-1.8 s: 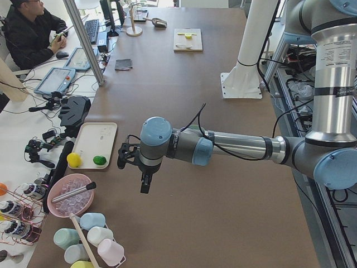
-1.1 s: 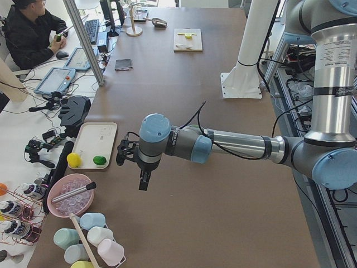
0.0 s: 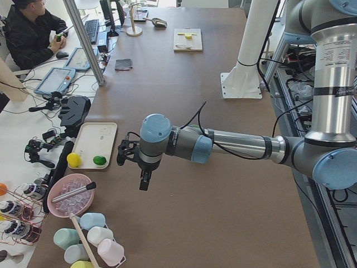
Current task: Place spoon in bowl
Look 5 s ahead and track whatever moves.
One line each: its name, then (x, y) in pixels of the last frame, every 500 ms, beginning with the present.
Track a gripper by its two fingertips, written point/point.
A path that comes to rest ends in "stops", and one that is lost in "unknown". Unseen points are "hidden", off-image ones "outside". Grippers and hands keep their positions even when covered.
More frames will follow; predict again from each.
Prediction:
light green bowl: (195, 135) (195, 135) (195, 135) (195, 135) (195, 135) (195, 135) (195, 135) (195, 135) (195, 135) (193, 126) (190, 110)
robot's left gripper: (144, 187)/(148, 166) (143, 186)/(148, 166) (143, 183)/(148, 163) (141, 176)/(147, 157) (146, 158)/(152, 142) (157, 144)/(161, 128) (174, 142)/(177, 127) (186, 149)/(188, 134) (189, 152)/(192, 141) (192, 143)/(192, 141) (188, 124)/(188, 123)
robot's right gripper: (178, 6)/(179, 2) (179, 6)/(180, 2) (180, 6)/(181, 2) (179, 6)/(180, 2) (174, 5)/(175, 1) (175, 9)/(175, 6) (172, 14)/(172, 11) (169, 16)/(169, 13) (168, 18)/(169, 15) stops

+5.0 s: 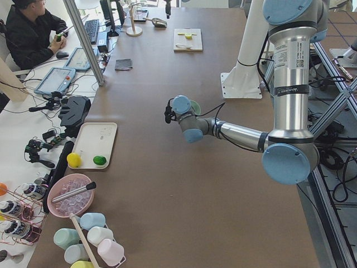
light green bowl: (190, 109) (175, 91) (166, 79) (167, 80) stops
robot's left gripper: (187, 122)/(187, 121) (169, 96)/(169, 95) (168, 86)/(168, 85) (170, 87)/(170, 86) (171, 87)/(171, 85) (164, 85)/(163, 75) (158, 86)/(158, 75) stops
robot's right gripper: (167, 18)/(168, 15) (166, 25)/(168, 21) (167, 29)/(170, 24) (168, 30)/(172, 25) (171, 30)/(174, 25) (174, 35)/(178, 29) (175, 39)/(179, 34) (177, 45)/(181, 40) (178, 46)/(182, 41) (178, 46)/(181, 42) (179, 45)/(180, 44)

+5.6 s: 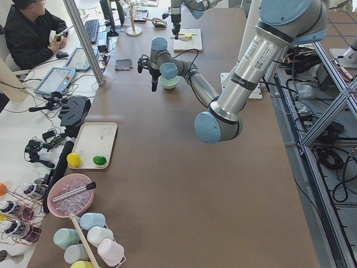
white spoon: (181, 39) (172, 44) (168, 53) (167, 64) (166, 75) (165, 80) stops
robot's left gripper: (154, 91)/(155, 80) (137, 108)/(141, 95) (129, 129)/(133, 115) (124, 140)/(128, 124) (125, 144)/(128, 129) (127, 148)/(130, 132) (129, 154)/(133, 138) (132, 169)/(136, 152) (140, 191)/(145, 172) (144, 199)/(148, 179) (146, 199)/(150, 179)
robot's right gripper: (175, 39)/(175, 38) (164, 40)/(165, 40) (156, 56)/(156, 56) (157, 68)/(157, 68) (159, 75)/(159, 75) (157, 76)/(157, 73) (154, 56)/(154, 50) (154, 27)/(152, 21) (163, 11)/(162, 6) (170, 8)/(171, 4) (171, 6)/(172, 3)

